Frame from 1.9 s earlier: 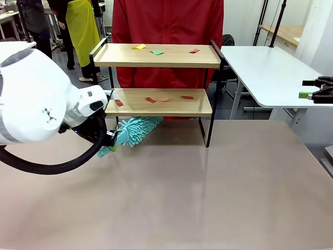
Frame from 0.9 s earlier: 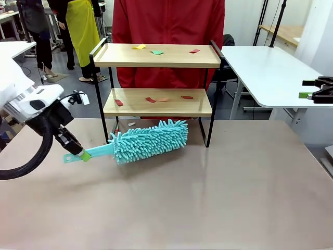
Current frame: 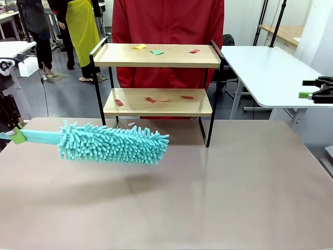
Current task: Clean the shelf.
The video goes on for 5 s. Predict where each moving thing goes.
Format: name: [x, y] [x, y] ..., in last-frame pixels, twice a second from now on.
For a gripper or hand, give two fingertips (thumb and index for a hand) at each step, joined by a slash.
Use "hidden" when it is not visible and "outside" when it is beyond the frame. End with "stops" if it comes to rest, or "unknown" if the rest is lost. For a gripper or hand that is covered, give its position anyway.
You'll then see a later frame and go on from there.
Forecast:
turquoise microfiber duster: [98, 143] [101, 147] [67, 125] [35, 149] [34, 159] [34, 159] [34, 159] [34, 159] [34, 159] [38, 157] [60, 141]
human hand: outside outside outside outside outside outside [169, 81]/[166, 84] [173, 86]/[170, 89] stops
robot's left gripper: [22, 143]/[24, 140] [29, 147]/[31, 144] outside outside outside outside outside outside outside outside outside

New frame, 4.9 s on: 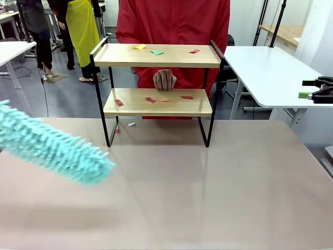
turquoise microfiber duster: [51, 146] [95, 120] [139, 101] [146, 100] [156, 98] [170, 101] [178, 102] [182, 98] [185, 94] [186, 90] [194, 88]
human hand: [173, 86]/[170, 90] [173, 80]/[171, 84] outside outside outside outside outside outside outside outside outside
robot's left gripper: outside [3, 105]/[7, 103] [73, 107]/[73, 105] [96, 111]/[95, 109] [96, 109]/[94, 107] [129, 112]/[126, 110] [133, 115]/[130, 114] [142, 108]/[138, 106] [169, 112]/[165, 111] [182, 104]/[178, 104] [198, 102]/[194, 102]

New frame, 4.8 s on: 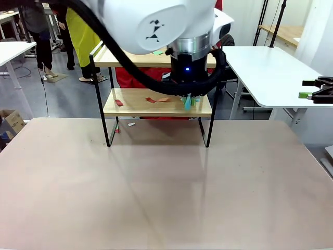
turquoise microfiber duster: [189, 87] [200, 89] [203, 97] [203, 98] [200, 97] [186, 96] [164, 95] [140, 96] [120, 94] [110, 93] [114, 90]
red paper scrap: [119, 103] [119, 103] [119, 103] [119, 103] [119, 103] [119, 103] [119, 103] hidden hidden [99, 126] [99, 126]
red paper scrap: [150, 100] [150, 100] [150, 100] [150, 100] [150, 100] [150, 100] hidden hidden hidden [104, 141] [104, 141]
orange paper scrap: [163, 99] [163, 99] [163, 99] [163, 99] [163, 99] hidden hidden hidden hidden [103, 138] [104, 139]
robot's left gripper: [191, 102]/[187, 102] [205, 106]/[201, 106] [208, 119]/[204, 119] [208, 121]/[204, 121] [205, 121]/[201, 121] [189, 121]/[185, 121] [169, 119]/[165, 119] [143, 120]/[140, 120] [116, 118]/[112, 118] [113, 112]/[108, 112] [112, 114]/[108, 114]

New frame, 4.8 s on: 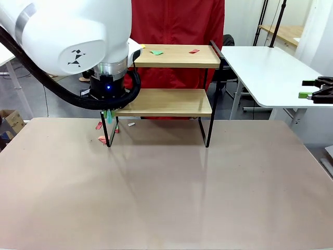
turquoise microfiber duster: [112, 93] [118, 85] [127, 91] [136, 96] [130, 105] [100, 119] [76, 139] [54, 160] [32, 181] stops
human hand: outside outside outside outside outside outside outside outside outside [155, 78]/[151, 81] [173, 37]/[170, 42]
robot's left gripper: [111, 114]/[107, 114] [119, 103]/[115, 103] [112, 106]/[108, 105] [104, 111]/[101, 110] [84, 108]/[84, 107] [33, 108]/[34, 106] outside outside outside stops

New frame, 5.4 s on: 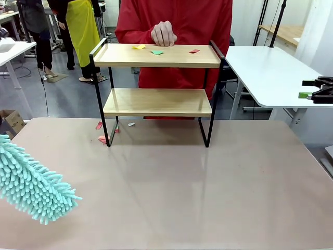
turquoise microfiber duster: [32, 181] [32, 181] [38, 171] [81, 123] [149, 39] [187, 2] [204, 2] [209, 2] [210, 3] [219, 15] [225, 30]
human hand: [175, 41]/[172, 45] [175, 41]/[172, 45] [175, 41]/[172, 45] [175, 38]/[172, 42] [161, 67]/[156, 71] outside outside outside outside outside outside
robot's left gripper: outside outside outside outside [66, 30]/[67, 30] outside outside outside outside [231, 21]/[225, 22] [239, 41]/[234, 42]

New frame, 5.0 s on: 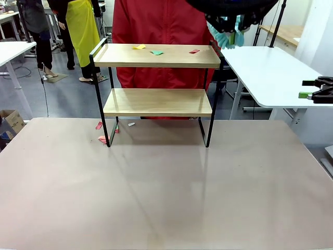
turquoise microfiber duster: [225, 30] [225, 49] [209, 47] [213, 51] [214, 50] [202, 49] [178, 49] [150, 50] [121, 51] [98, 40] [80, 31]
yellow paper scrap: [139, 47] [139, 47] [139, 47] [139, 47] [139, 47] [139, 47] hidden hidden hidden hidden [74, 148]
green paper scrap: [157, 53] [157, 53] [157, 53] [157, 53] [157, 53] [157, 53] hidden hidden hidden hidden [94, 154]
red paper scrap: [195, 51] [195, 51] [195, 51] [195, 51] [195, 51] [187, 51] hidden hidden hidden hidden [113, 126]
robot's left gripper: [239, 41]/[234, 42] [236, 62]/[230, 63] [224, 58]/[219, 59] [225, 67]/[220, 68] [226, 69]/[221, 70] [210, 61]/[206, 61] [187, 66]/[182, 66] [156, 72]/[152, 72] [120, 70]/[115, 70] [85, 54]/[79, 53] [81, 44]/[75, 42]

